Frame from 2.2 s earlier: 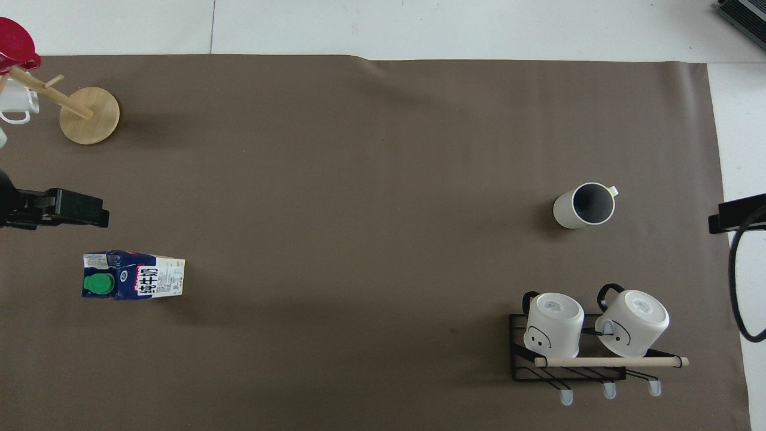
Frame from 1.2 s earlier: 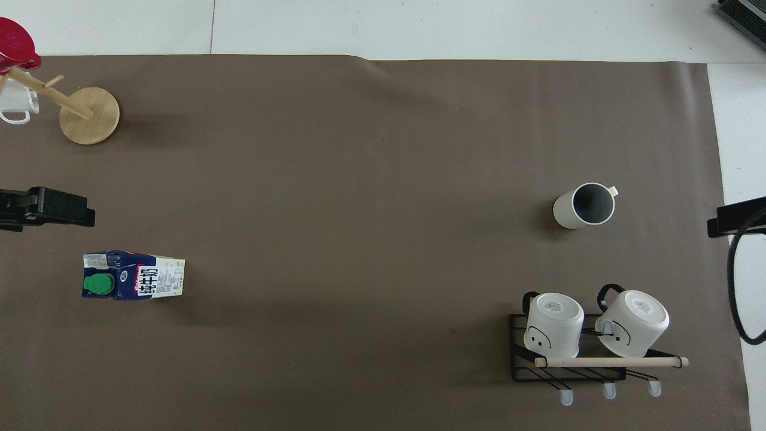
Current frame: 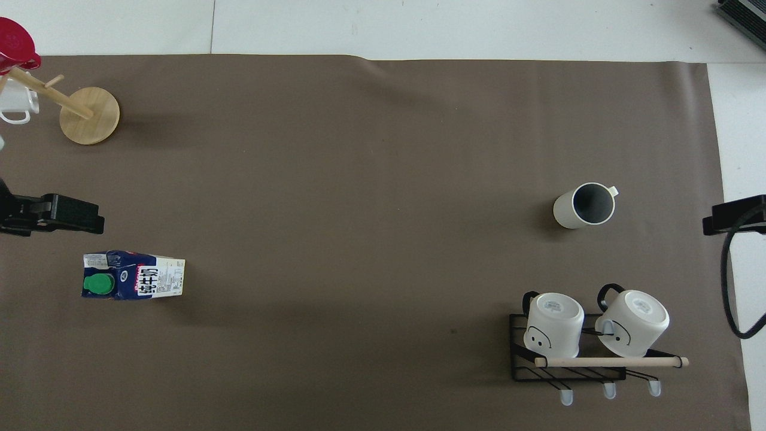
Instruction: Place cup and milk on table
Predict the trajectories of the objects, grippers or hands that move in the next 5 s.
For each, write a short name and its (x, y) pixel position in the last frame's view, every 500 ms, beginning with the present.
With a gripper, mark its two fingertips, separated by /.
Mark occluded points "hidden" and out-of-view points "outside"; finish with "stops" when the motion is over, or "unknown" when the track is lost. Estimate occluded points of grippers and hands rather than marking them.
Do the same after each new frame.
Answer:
robot's left gripper: (96, 224)/(27, 227) (101, 226)/(32, 228) (94, 224)/(24, 227) (89, 224)/(20, 227) (91, 224)/(22, 227) (95, 224)/(26, 227) (96, 240)/(27, 241) (82, 269)/(17, 258) (102, 283)/(42, 274) (113, 280)/(55, 272) (117, 282)/(60, 274)
robot's right gripper: outside/(711, 226) (719, 205)/(656, 204) (615, 191)/(566, 194) (597, 210)/(554, 218) (591, 211)/(554, 218) (573, 215)/(569, 215) (572, 213)/(570, 213) (561, 207)/(558, 207) (509, 214)/(506, 214) (456, 237)/(454, 237) (414, 254)/(412, 253)

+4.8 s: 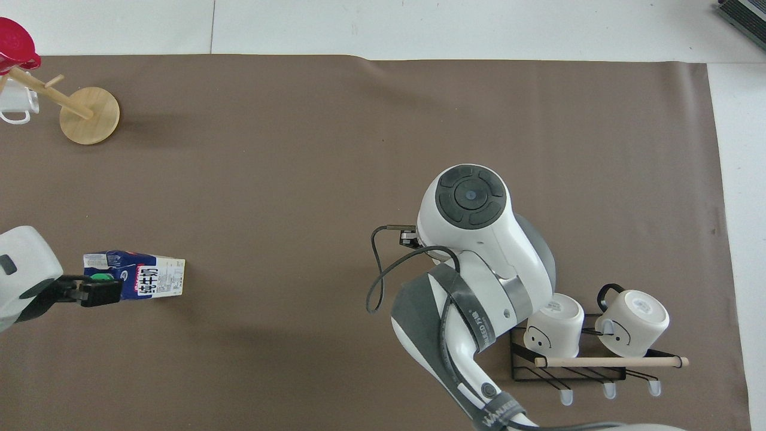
blue milk carton with green cap: (133, 275) (133, 275) (133, 275) (133, 275) (133, 275) (134, 276) (136, 276) (134, 274) (145, 267) (200, 264) (275, 267)
robot's left gripper: (116, 283)/(58, 275) (118, 281)/(61, 272) (124, 280)/(67, 272) (131, 283)/(76, 275) (134, 284)/(81, 276) (137, 284)/(84, 275) (134, 284)/(95, 277) (130, 282)/(100, 277) (125, 269)/(95, 264) (195, 268)/(164, 268) (275, 269)/(245, 272)
robot's right gripper: (438, 248)/(436, 247) (406, 258)/(404, 257) (404, 260)/(402, 259) (402, 264)/(400, 264) (418, 263)/(386, 264) (457, 244)/(406, 242) (560, 226)/(503, 219) (676, 212)/(617, 205) (737, 207)/(673, 199) (762, 193)/(693, 187) (765, 210)/(695, 206)

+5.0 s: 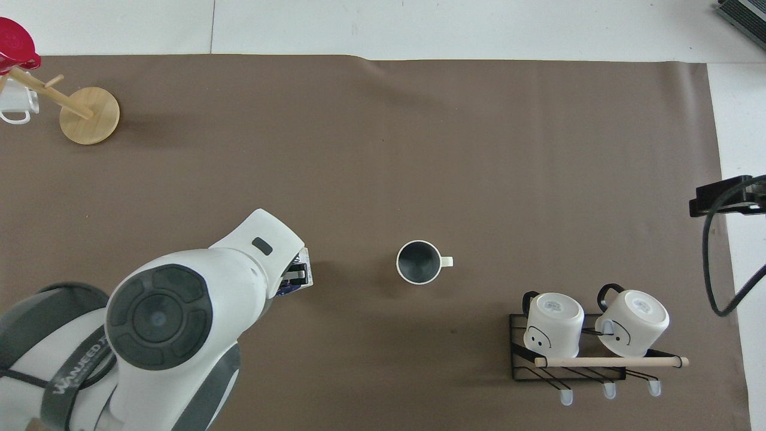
blue milk carton with green cap: (283, 267) (311, 260) hidden hidden hidden (333, 256) stops
robot's left gripper: (283, 268)/(253, 272) (314, 254)/(286, 257) (337, 258)/(311, 260) (342, 257)/(315, 259) (353, 255)/(305, 259) (348, 245)/(293, 250) (269, 232)/(205, 231) (155, 211)/(84, 212) (132, 210)/(60, 213) (118, 210)/(46, 216) (112, 213)/(42, 217)
robot's right gripper: outside/(696, 207) (764, 214)/(694, 212) (763, 222)/(692, 219) (761, 223)/(691, 221) (762, 224)/(692, 222) (761, 224)/(691, 222) (759, 224)/(690, 222) stops

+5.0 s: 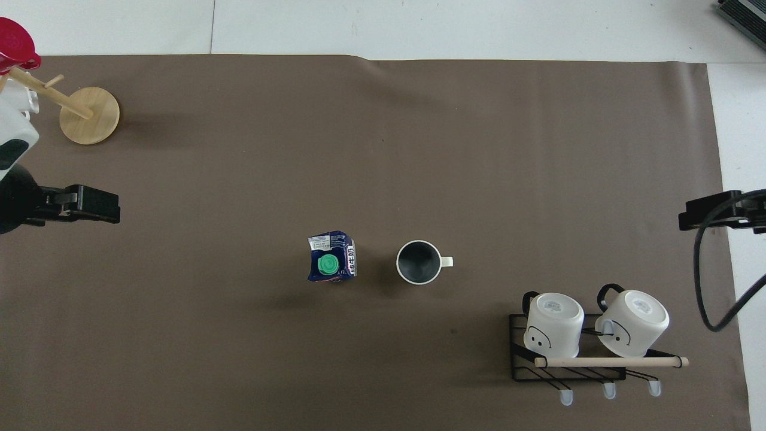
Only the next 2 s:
robot's left gripper: (112, 213)/(42, 217) (120, 215)/(50, 218) (104, 214)/(33, 219) (92, 214)/(21, 220) (93, 216)/(23, 222)

